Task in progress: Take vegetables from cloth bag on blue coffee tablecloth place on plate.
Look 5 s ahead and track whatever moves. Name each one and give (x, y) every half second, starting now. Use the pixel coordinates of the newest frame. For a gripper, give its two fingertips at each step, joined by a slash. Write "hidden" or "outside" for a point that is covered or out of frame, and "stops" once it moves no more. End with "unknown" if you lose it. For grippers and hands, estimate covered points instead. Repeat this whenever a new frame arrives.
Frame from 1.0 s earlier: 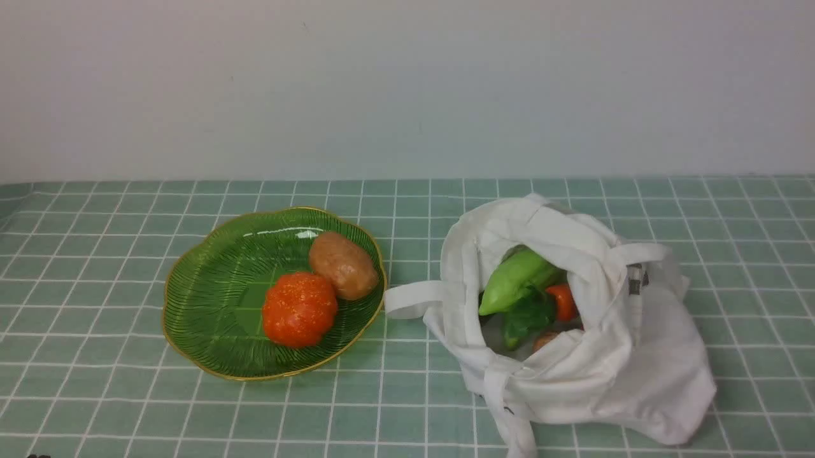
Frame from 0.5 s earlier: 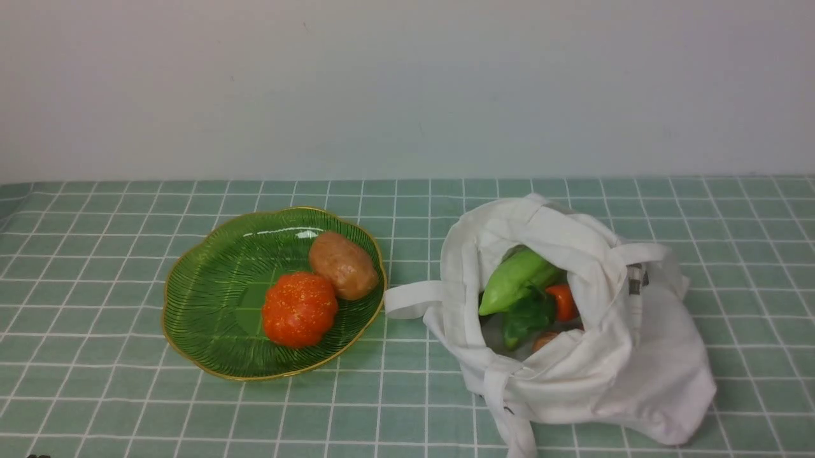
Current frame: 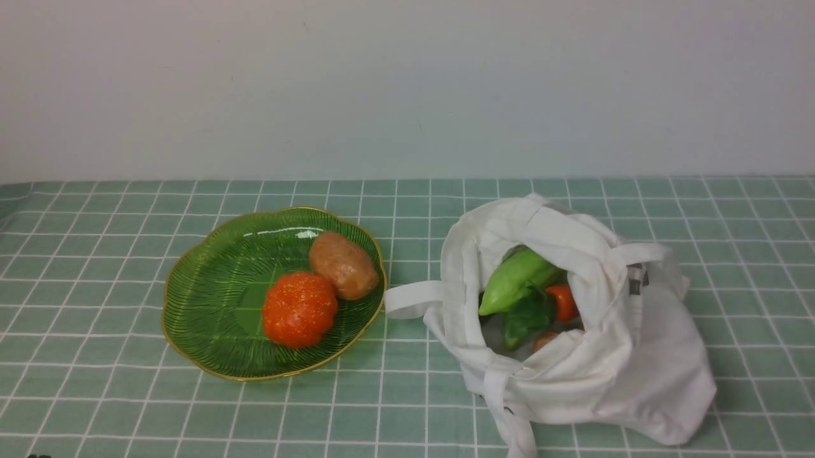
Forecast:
light green gourd: (517, 280) (517, 280) (517, 280) (517, 280) (516, 285) (516, 290) (552, 301) (497, 287) (381, 256) (211, 261) (230, 318)
robot's right gripper: outside outside (737, 240)/(737, 240) (538, 245)/(540, 245) (491, 275)/(533, 278) (488, 289)/(544, 295) (519, 304)/(560, 306) (527, 324)/(570, 323) (374, 287)/(413, 280) (201, 288)/(241, 277) (201, 303)/(250, 293)

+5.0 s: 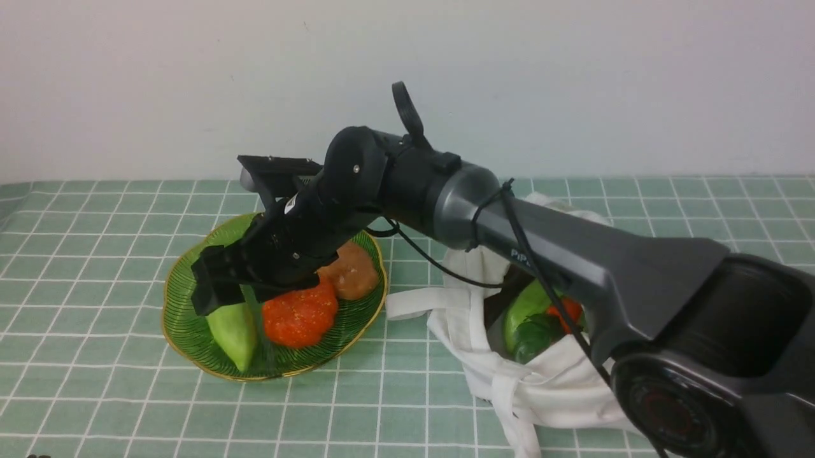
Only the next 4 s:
robot's right gripper: (201, 303)/(250, 293) (244, 186)/(268, 181) outside outside outside outside outside outside outside

